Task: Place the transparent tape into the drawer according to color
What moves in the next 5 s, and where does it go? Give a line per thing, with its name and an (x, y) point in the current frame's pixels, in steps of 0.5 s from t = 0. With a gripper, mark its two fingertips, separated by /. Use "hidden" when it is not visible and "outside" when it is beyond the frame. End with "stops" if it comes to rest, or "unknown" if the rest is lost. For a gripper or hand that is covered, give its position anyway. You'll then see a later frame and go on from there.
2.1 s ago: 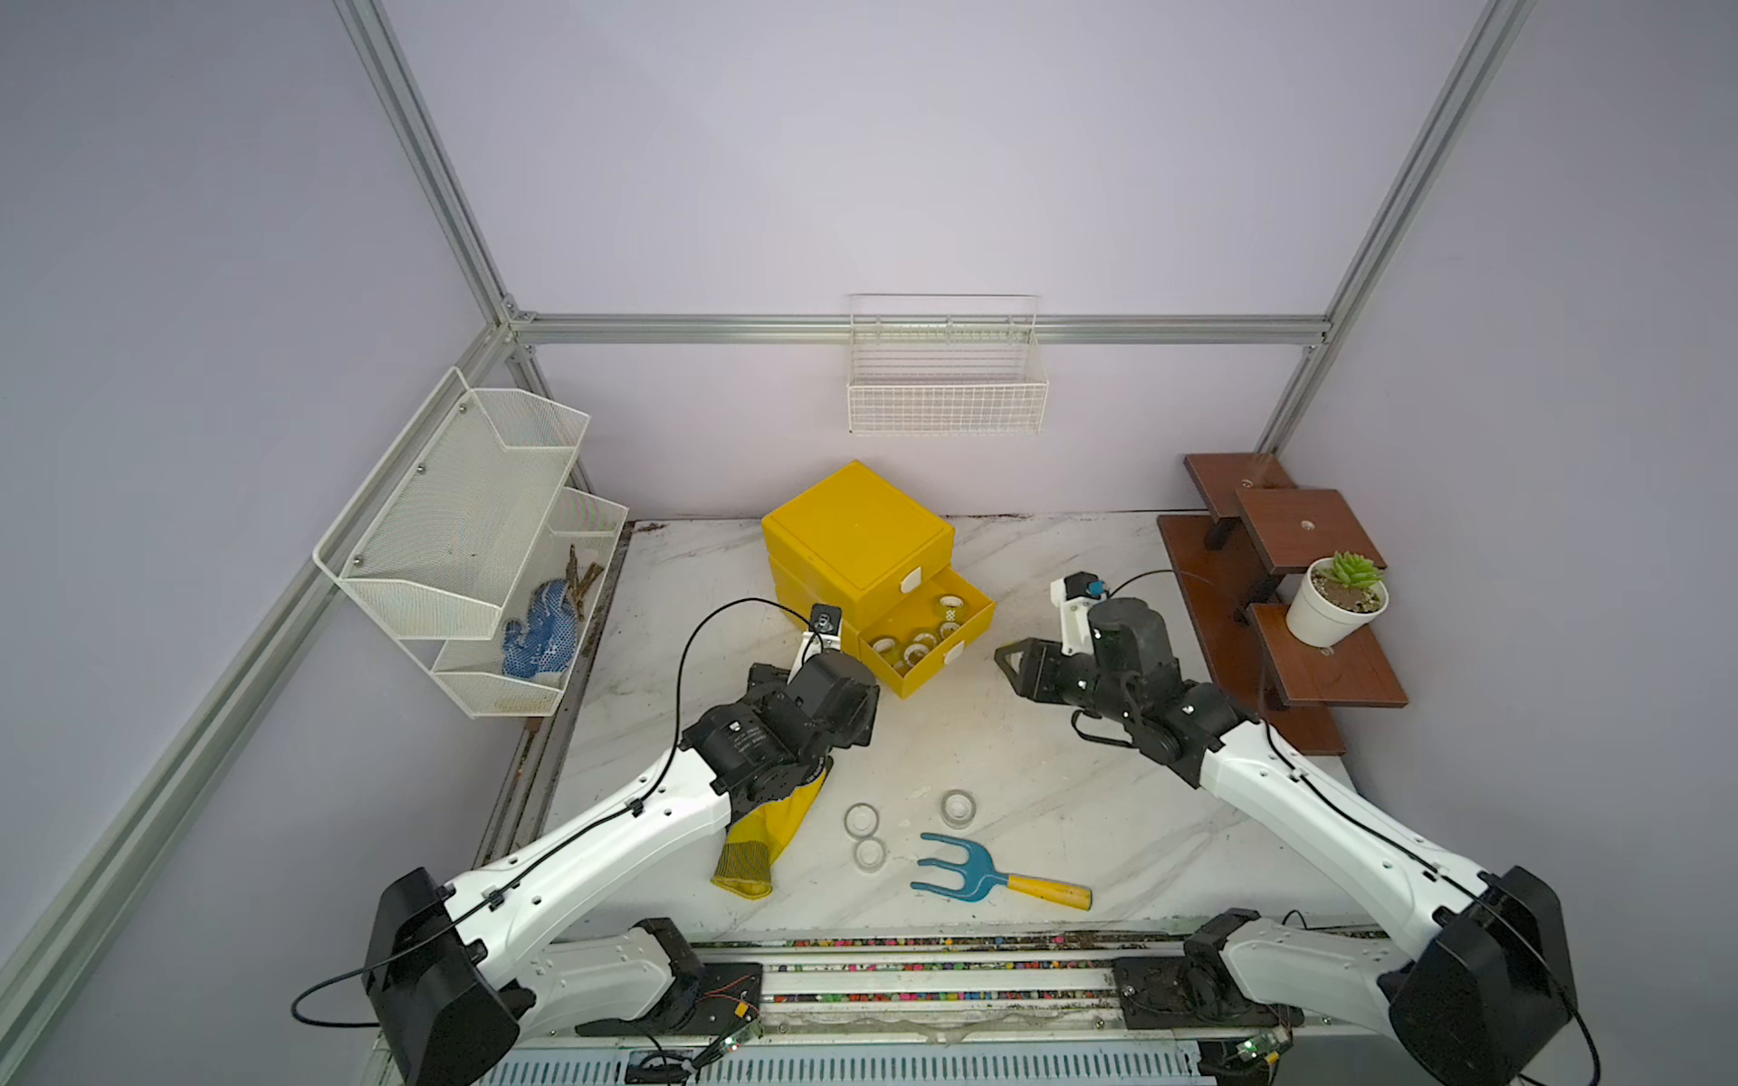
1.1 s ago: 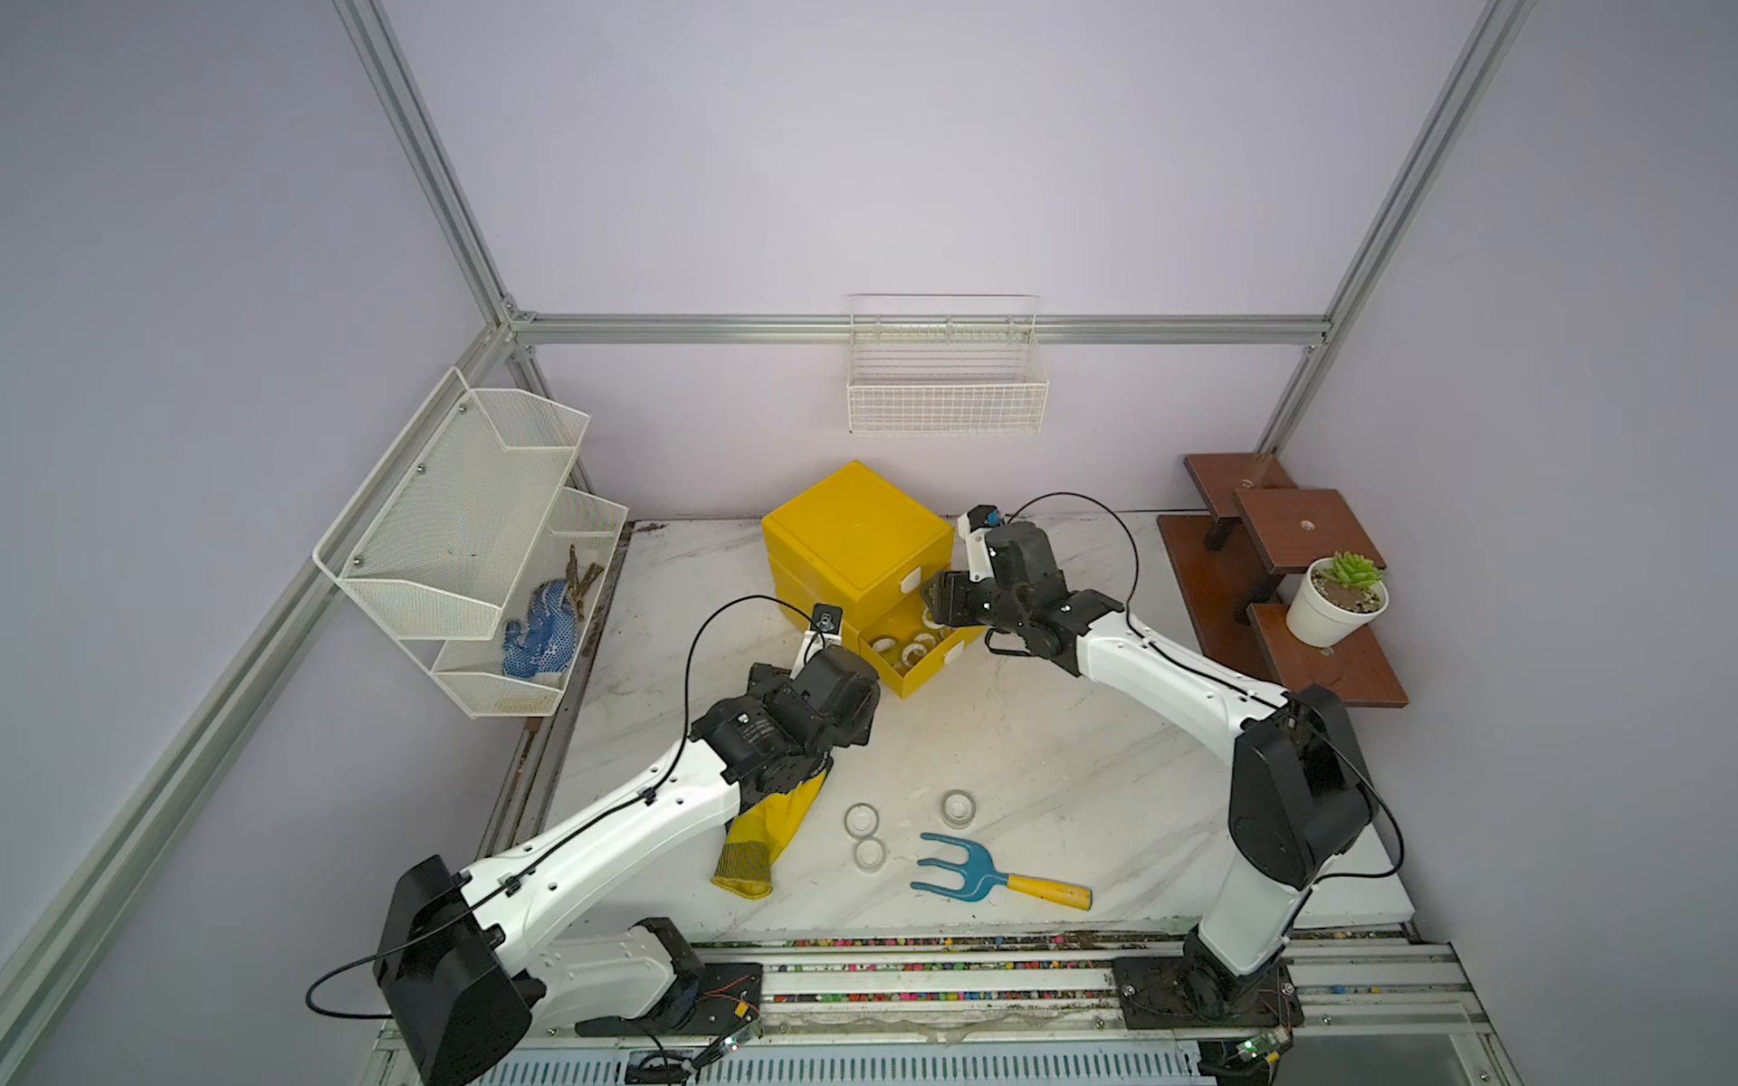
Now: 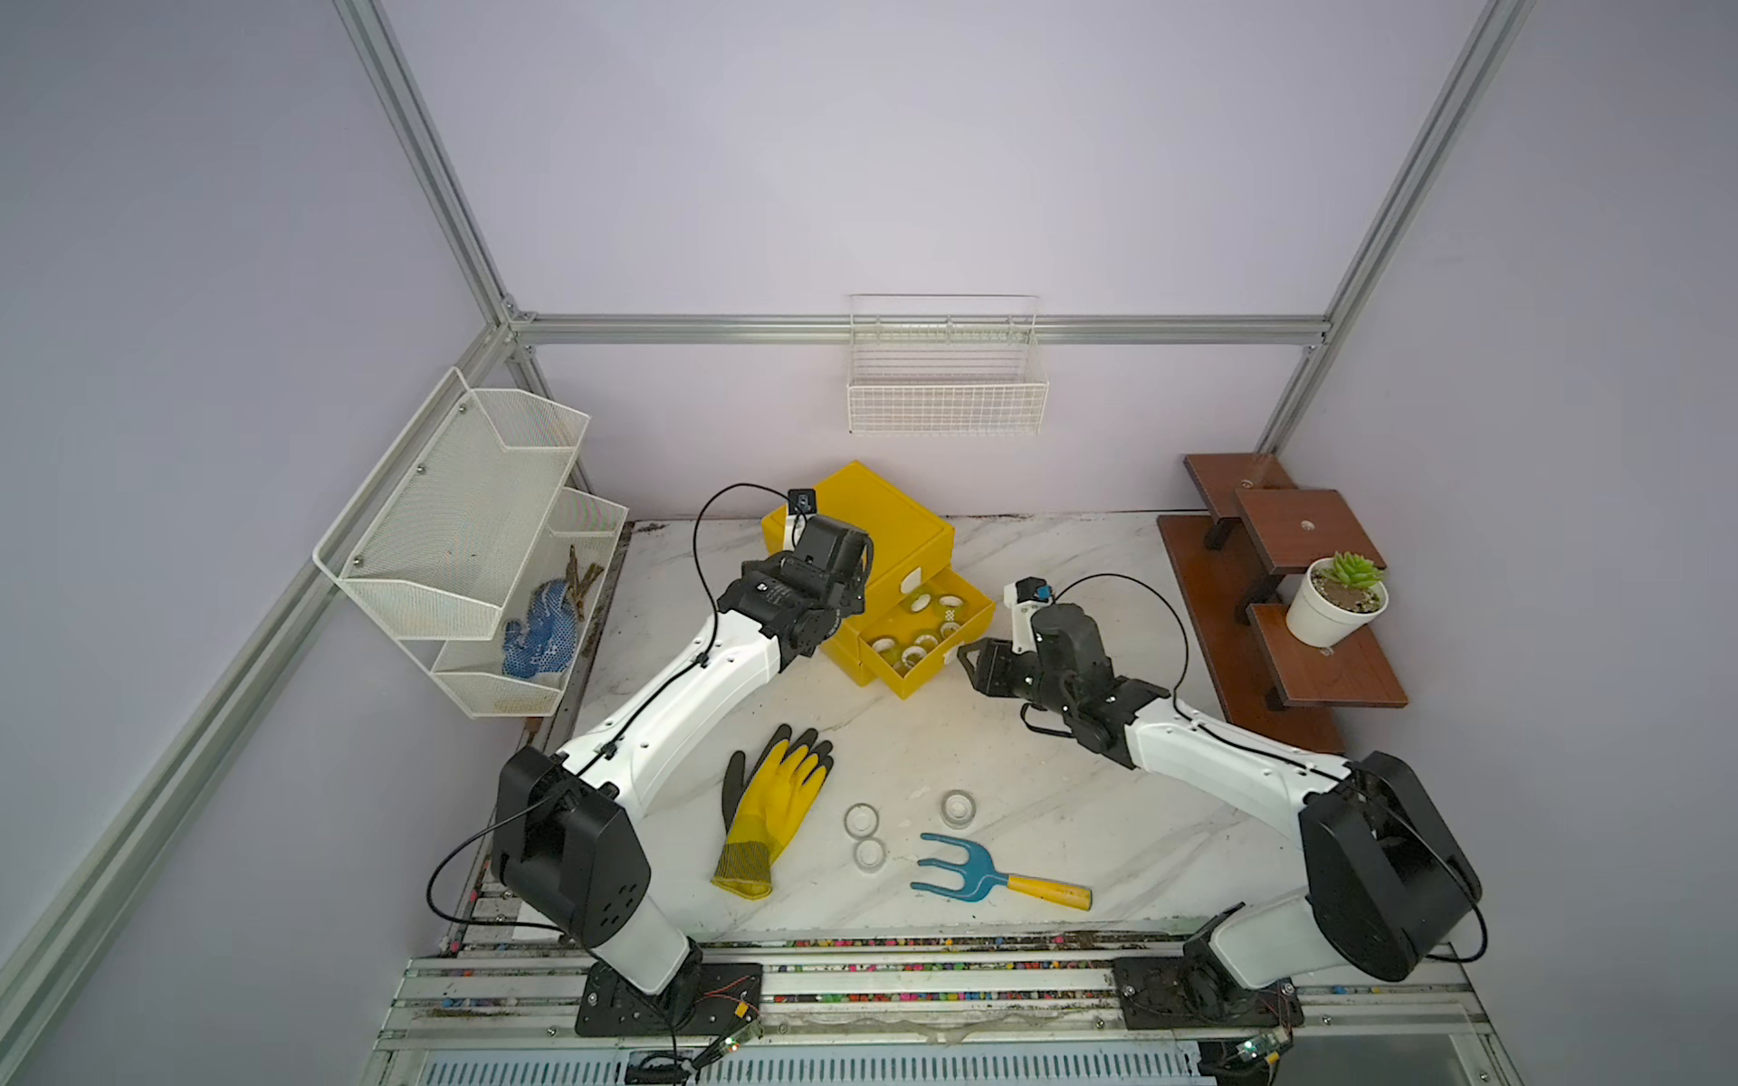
yellow drawer with yellowish tape rolls: (912, 624) (896, 611) (871, 591) stops
yellow drawer with white tab: (866, 616) (866, 616) (866, 616) (866, 616) (866, 616) (866, 616) (866, 616) (879, 626) (910, 649) stops
robot's left gripper: (766, 576)/(839, 573) (769, 573)/(841, 569) (771, 573)/(843, 570) (773, 573)/(844, 570) (774, 574)/(846, 570) (774, 574)/(846, 570) (777, 575)/(849, 571) (778, 575)/(850, 571) (779, 574)/(850, 571) (790, 576)/(862, 576) (750, 627)/(828, 627)
robot's right gripper: (958, 652)/(980, 654) (931, 639)/(952, 642) (904, 607)/(923, 610) (903, 613)/(925, 617) (911, 640)/(933, 651) (902, 625)/(921, 638) (905, 627)/(921, 638) (920, 649)/(937, 658) (961, 689)/(981, 698) (961, 659)/(993, 668) (938, 759)/(978, 753)

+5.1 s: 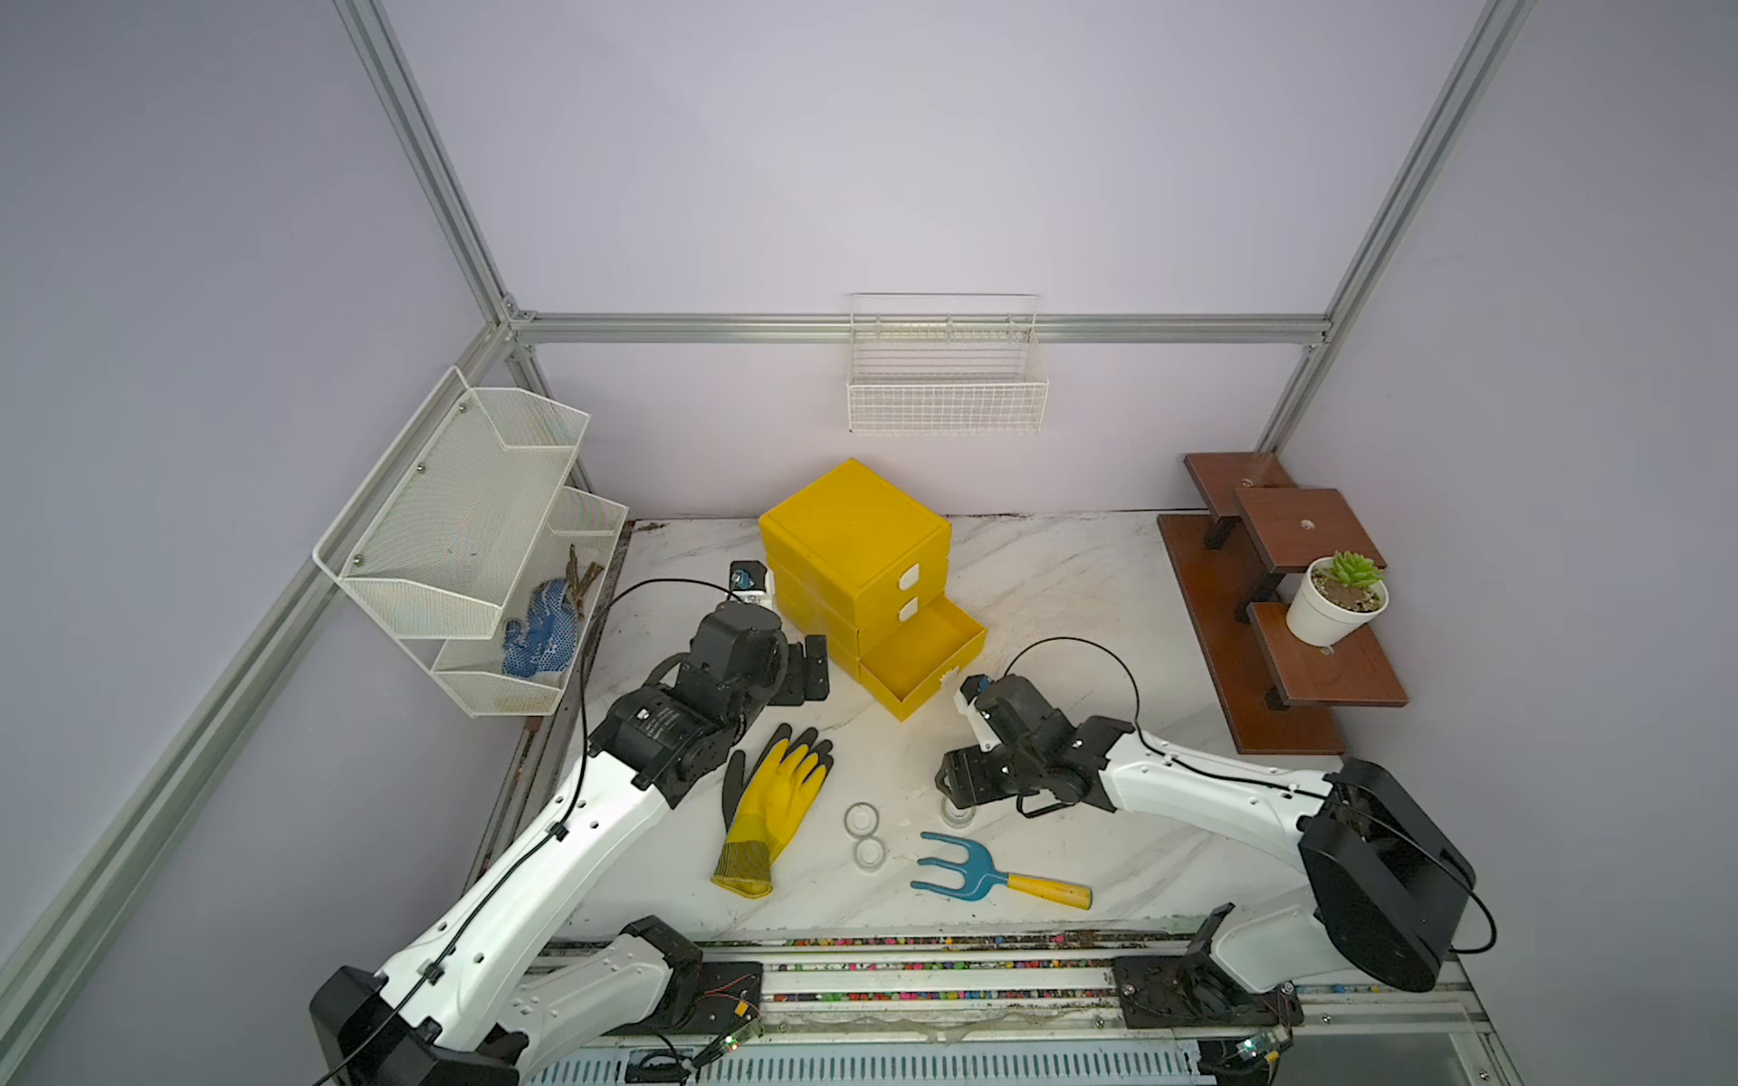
clear tape roll: (959, 806) hidden hidden (942, 672) (931, 645) (935, 656) stops
robot's left gripper: (743, 646)/(820, 646) (735, 669)/(813, 668) (737, 670)/(814, 670) (739, 678)/(815, 678) (741, 679)/(816, 680) (743, 681)/(818, 682) (778, 712)/(850, 717) (831, 792)/(887, 810) (838, 817)/(884, 836) (846, 817)/(877, 830) (855, 744)/(886, 756)
robot's right gripper: (937, 786)/(978, 775) (936, 815)/(969, 801) (946, 787)/(976, 777) (935, 630)/(964, 630) (923, 632)/(951, 633) (919, 625)/(955, 627) (953, 656)/(989, 657) (965, 678)/(1001, 681) (970, 672)/(1007, 676) stops

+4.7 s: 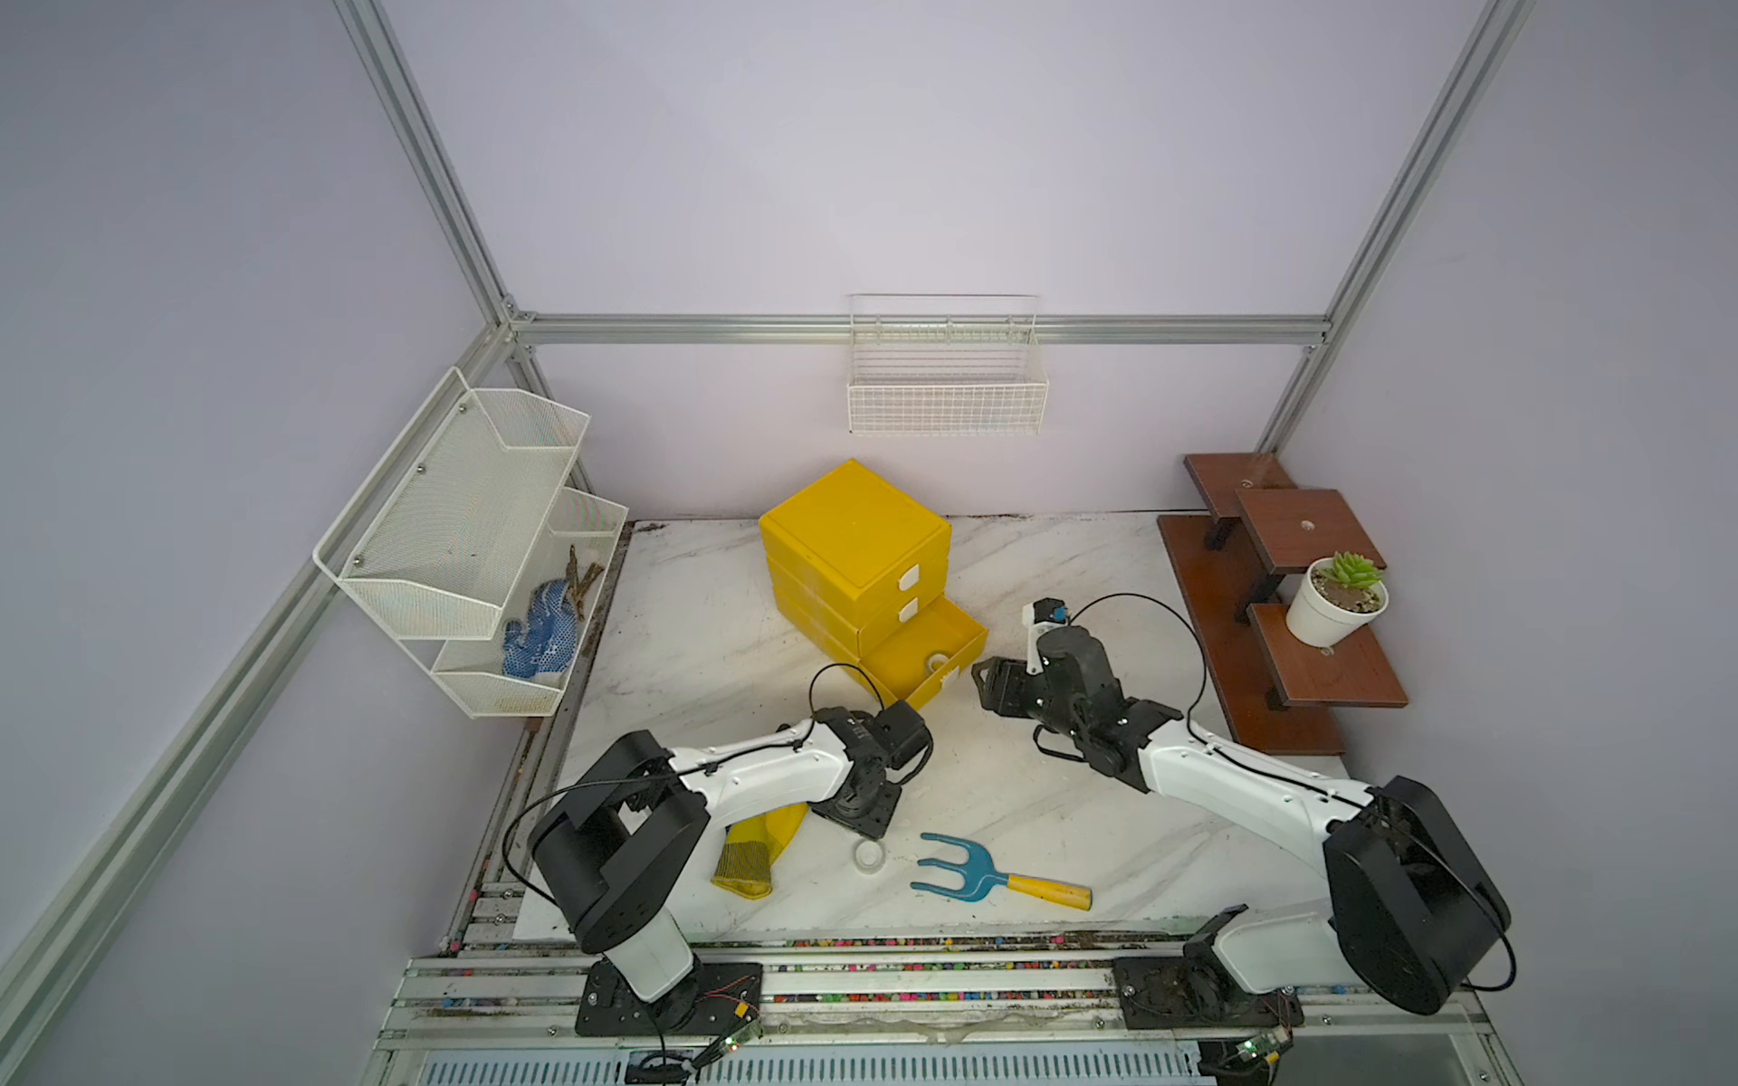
robot's left gripper: (842, 807)/(871, 821) (860, 696)/(892, 706) (892, 654)/(923, 663) (898, 652)/(927, 661) (892, 642)/(942, 655) (869, 615)/(945, 631) (787, 648)/(868, 662) (763, 659)/(845, 672) (751, 666)/(834, 677) (728, 674)/(813, 682) (720, 673)/(806, 679)
robot's right gripper: (975, 668)/(1011, 673) (984, 667)/(1021, 673) (989, 667)/(1026, 674) (991, 667)/(1028, 674) (990, 672)/(1031, 680) (981, 687)/(1019, 693) (940, 738)/(973, 731) (883, 776)/(917, 752) (863, 790)/(896, 760) (854, 848)/(884, 809) (853, 885)/(879, 838)

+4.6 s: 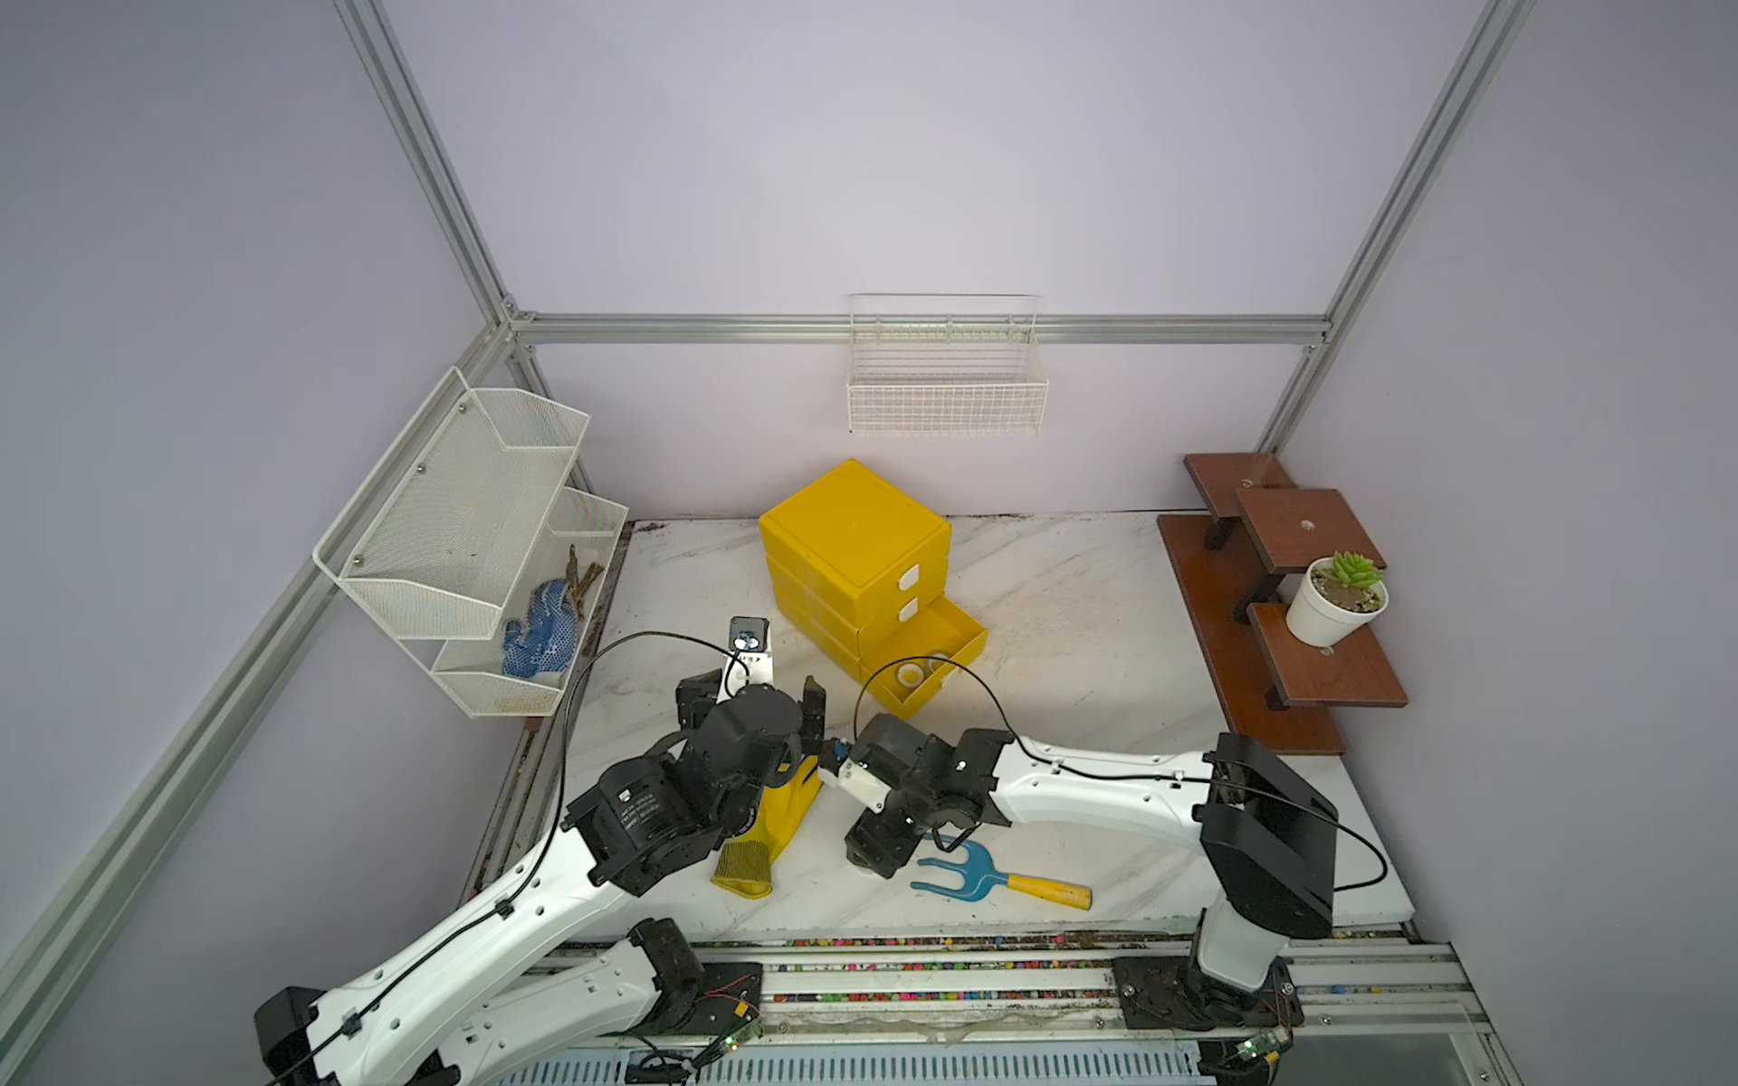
robot's left gripper: (725, 674)/(810, 681) (719, 673)/(805, 679) (719, 677)/(804, 683) (724, 685)/(808, 692) (729, 689)/(812, 696) (730, 690)/(813, 696) (732, 690)/(815, 697) (743, 653)/(826, 660) (756, 595)/(836, 593) (756, 572)/(831, 564) (764, 573)/(835, 564)
robot's right gripper: (850, 863)/(878, 821) (855, 883)/(881, 837) (863, 864)/(880, 835) (887, 757)/(908, 740) (924, 645)/(949, 642) (918, 632)/(943, 631) (907, 630)/(948, 627) (931, 642)/(971, 640) (952, 679)/(982, 683) (960, 691)/(983, 696) (942, 668)/(963, 673)

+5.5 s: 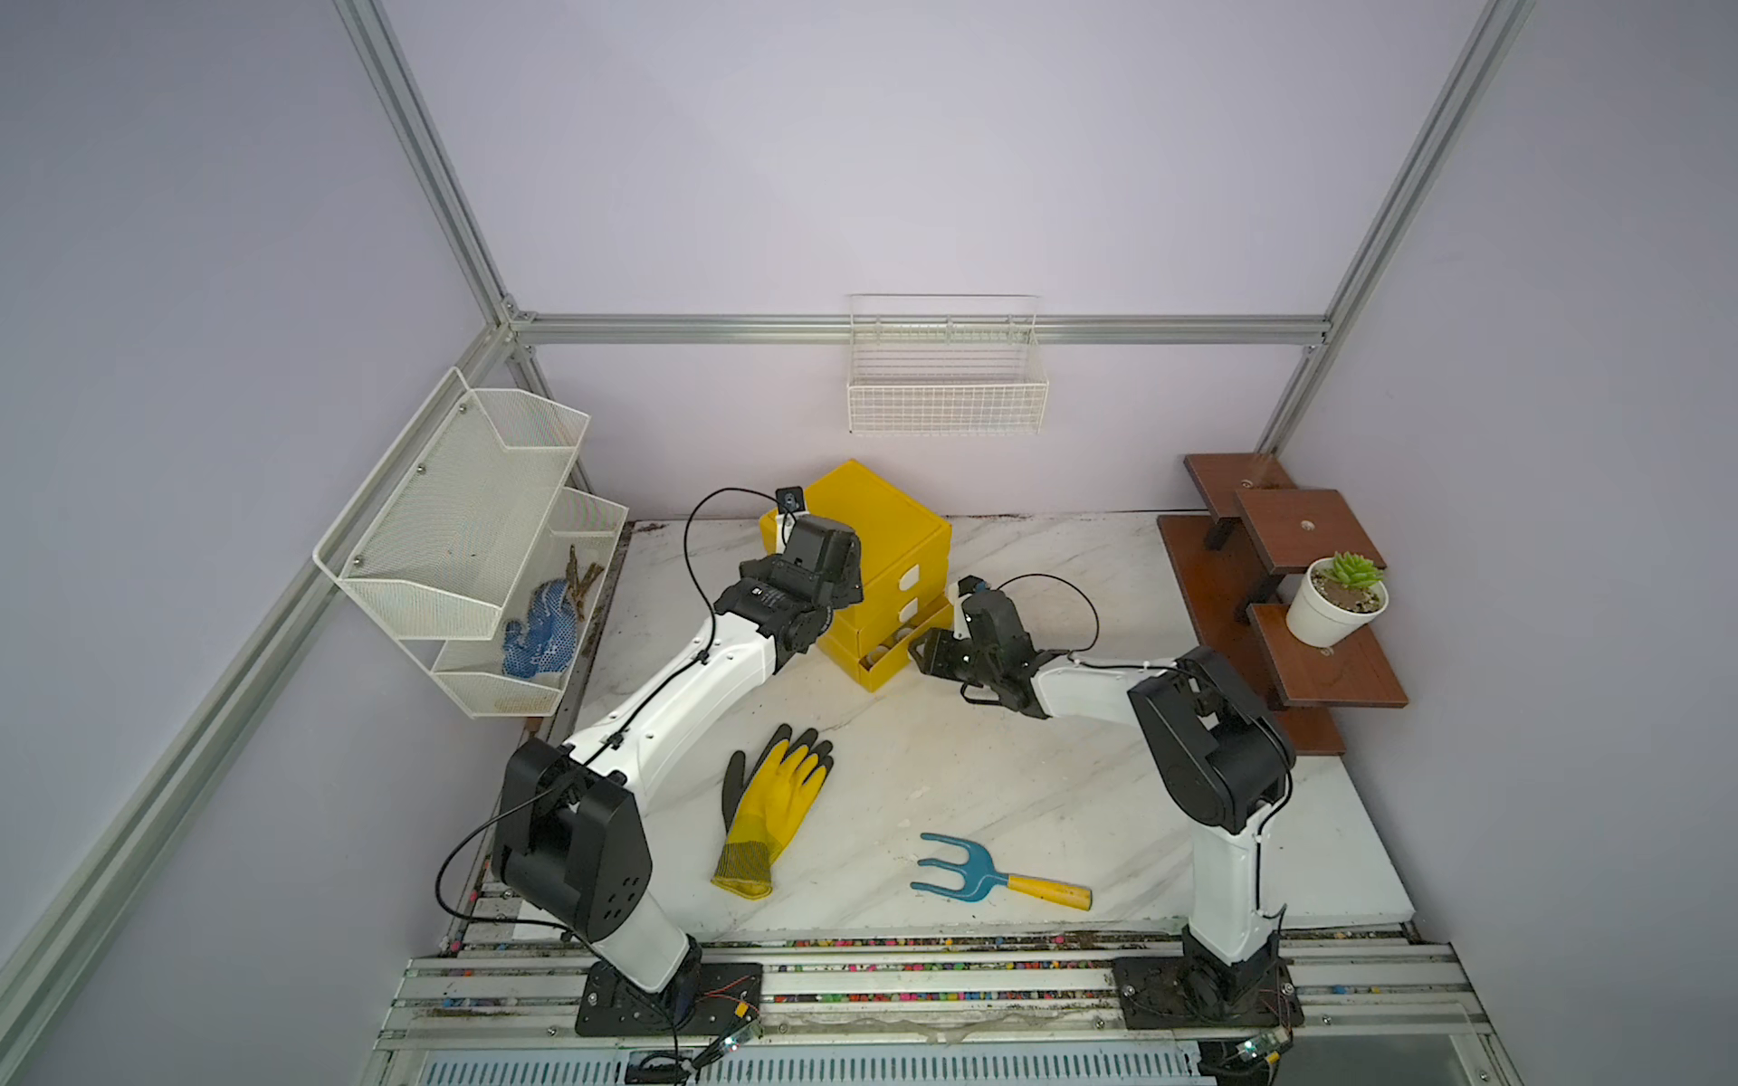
robot's left gripper: (768, 573)/(838, 564) (772, 573)/(842, 564) (758, 574)/(831, 564) (674, 618)/(752, 606) (628, 663)/(700, 650) (629, 680)/(698, 662) (650, 679)/(718, 667) stops
robot's right gripper: (909, 646)/(928, 650) (897, 642)/(917, 647) (921, 650)/(954, 657) (949, 641)/(989, 646) (966, 626)/(1018, 632) (973, 623)/(1027, 629) (986, 620)/(1043, 627) (1042, 610)/(1108, 622) (1105, 648)/(1177, 656) stops

